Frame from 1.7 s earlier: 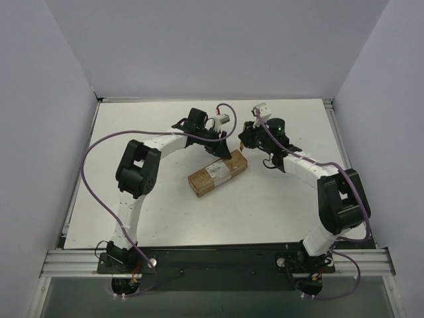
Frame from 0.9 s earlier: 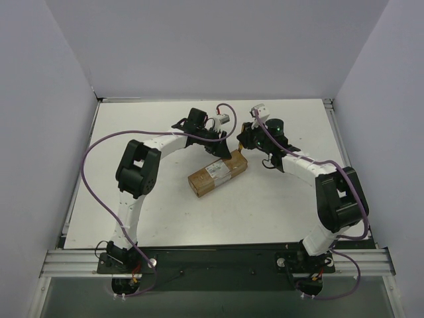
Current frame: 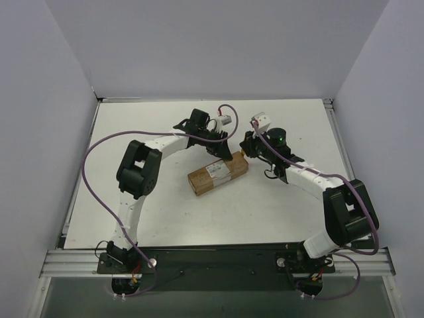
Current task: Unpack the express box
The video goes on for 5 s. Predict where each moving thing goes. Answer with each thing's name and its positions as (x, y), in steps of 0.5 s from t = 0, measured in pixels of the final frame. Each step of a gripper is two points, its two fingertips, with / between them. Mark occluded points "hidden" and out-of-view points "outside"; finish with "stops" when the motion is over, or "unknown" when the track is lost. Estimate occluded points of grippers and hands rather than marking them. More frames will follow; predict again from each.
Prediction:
brown cardboard box: (218, 174) (218, 174) (218, 173) (219, 171) (219, 168) (220, 167) (219, 166) (219, 166) (219, 165) (221, 164) (223, 162)
robot's left gripper: (228, 157)/(232, 159) (225, 150)/(229, 153) (235, 166)/(235, 166) (236, 163)/(236, 163) (238, 162)/(238, 162) (239, 159)/(239, 159) (240, 156)/(240, 156) (229, 154)/(232, 158) (230, 158)/(233, 170) (238, 156)/(242, 168) (243, 155)/(246, 165)
robot's right gripper: (241, 144)/(244, 142) (241, 145)/(245, 143) (241, 144)/(245, 143) (244, 146)/(248, 144) (245, 149)/(249, 147) (249, 156)/(254, 155) (251, 159)/(255, 159) (251, 160)/(255, 159) (247, 155)/(252, 154) (247, 153)/(251, 152) (251, 151)/(256, 151)

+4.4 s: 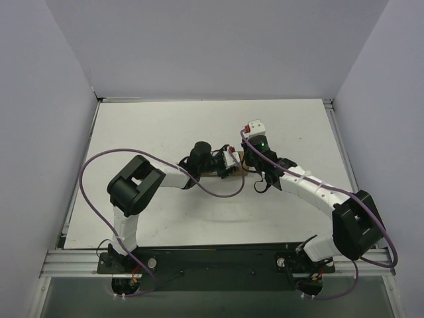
brown cardboard box: (221, 164) (223, 162) (225, 161) (216, 159) (196, 164) (194, 174) (193, 179) (193, 176) (195, 173) (198, 173) (199, 172)
yellow utility knife: hidden hidden hidden hidden (223, 139) (216, 142) (216, 145) (220, 146) (222, 148) hidden hidden
robot's left gripper: (237, 156)/(240, 169) (242, 155)/(245, 164) (246, 158)/(248, 165) (213, 124)/(219, 133) (195, 147)/(202, 150) (193, 154)/(196, 155) (211, 157)/(211, 157) (214, 161)/(214, 161) (216, 159)/(216, 159) (221, 158)/(221, 158) (221, 157)/(221, 157)
robot's right gripper: (247, 153)/(251, 152) (251, 151)/(255, 151) (255, 153)/(259, 153) (245, 149)/(250, 149) (222, 141)/(226, 139) (211, 145)/(214, 143) (213, 148)/(215, 145) (214, 148)/(217, 146) (220, 151)/(223, 149) (223, 151)/(227, 150) (228, 160)/(232, 158)

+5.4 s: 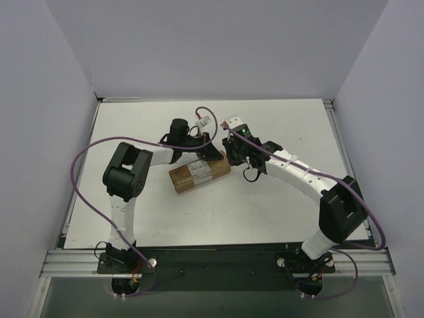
brown cardboard box: (199, 172) (199, 170) (199, 170) (199, 170) (199, 170) (199, 170) (201, 168) (204, 177) (207, 183) (211, 185) (215, 188)
robot's left gripper: (222, 157)/(222, 157) (219, 154)/(222, 156) (203, 146)/(208, 151) (190, 154)/(199, 165) (194, 161)/(198, 166) (181, 153)/(188, 159) (173, 181)/(173, 181) (177, 170)/(177, 171) (177, 172)/(179, 172) (180, 173)/(182, 173) (187, 175)/(188, 176)
robot's right gripper: (231, 158)/(235, 156) (264, 160)/(269, 154) (256, 160)/(270, 142) (232, 157)/(246, 146) (217, 167)/(225, 150) (213, 168)/(213, 147) (215, 135)/(220, 126) (216, 167)/(220, 159) (214, 145)/(229, 131) (206, 186)/(220, 171) (203, 190)/(216, 174)

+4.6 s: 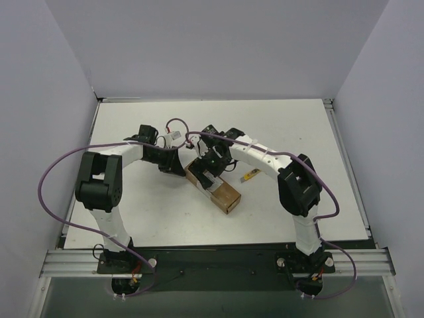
brown cardboard box: (213, 186) (215, 188) (217, 185) (219, 179) (219, 177) (219, 174) (221, 169) (222, 169) stops
robot's left gripper: (184, 174)/(186, 175) (187, 175)/(189, 176) (187, 174)/(189, 174) (186, 171)/(186, 171) (204, 156)/(204, 156) (209, 159)/(209, 159) (205, 167)/(205, 167) (214, 155)/(214, 155) (216, 158)/(216, 158) (212, 163)/(212, 163) (211, 163)/(211, 163)
robot's right gripper: (204, 188)/(218, 173) (204, 189)/(217, 174) (209, 179)/(221, 169) (216, 167)/(227, 165) (214, 168)/(224, 166) (214, 164)/(225, 164) (219, 158)/(229, 162) (219, 157)/(229, 161) (220, 156)/(229, 160) (236, 144)/(252, 147) (211, 166)/(227, 150)

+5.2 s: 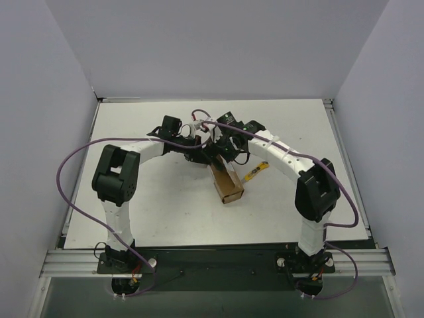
brown cardboard box: (224, 172) (231, 161) (232, 155) (223, 158) (216, 159) (215, 160) (218, 164) (223, 148) (227, 152) (229, 153) (229, 155)
yellow utility knife: (255, 172) (256, 171) (256, 171) (257, 170) (257, 170) (257, 170) (258, 170) (262, 164) stops
white patterned carton: hidden hidden (227, 162) (219, 165) (213, 165) (212, 166) hidden (224, 158) (229, 167) (232, 171) (234, 174)
robot's left gripper: (210, 162)/(210, 162) (211, 161)/(211, 161) (188, 153)/(192, 154) (197, 120)/(207, 129) (195, 110)/(201, 128) (204, 133)/(204, 133) (202, 147)/(202, 147) (209, 132)/(209, 132) (209, 136)/(209, 136) stops
robot's right gripper: (217, 168)/(232, 152) (242, 146)/(244, 145) (231, 139)/(233, 138) (226, 137)/(227, 136) (214, 139)/(215, 137) (214, 138)/(214, 136) (225, 135)/(228, 129) (225, 158)/(225, 154) (229, 168)/(226, 159) (233, 181)/(227, 166) (233, 184)/(225, 167)

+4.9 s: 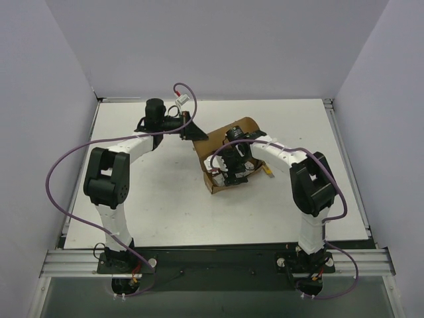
brown cardboard box: (229, 155) (230, 156) (229, 154) (229, 153) (229, 154) (230, 156) (225, 157) (213, 154) (201, 152) (195, 152) (193, 154)
white patterned carton: (234, 174) (235, 173) (234, 167) (232, 170) (233, 170) (235, 164) (242, 146) (273, 156) (299, 166) stops
robot's left gripper: (209, 137)/(209, 137) (210, 138)/(210, 138) (210, 136)/(210, 136) (208, 135)/(208, 135) (209, 137)/(209, 137) (211, 139)/(211, 139) (205, 135)/(205, 135) (181, 129)/(181, 129) (177, 136)/(178, 136) (166, 130)/(179, 134) (155, 118)/(171, 123)
robot's right gripper: (233, 185)/(225, 166) (235, 185)/(228, 174) (230, 167)/(228, 158) (242, 166)/(242, 157) (233, 175)/(231, 165) (234, 179)/(231, 171) (240, 141)/(245, 132) (300, 157)/(310, 157) (295, 158)/(304, 160) (293, 151)/(316, 150) (276, 118)/(302, 115)

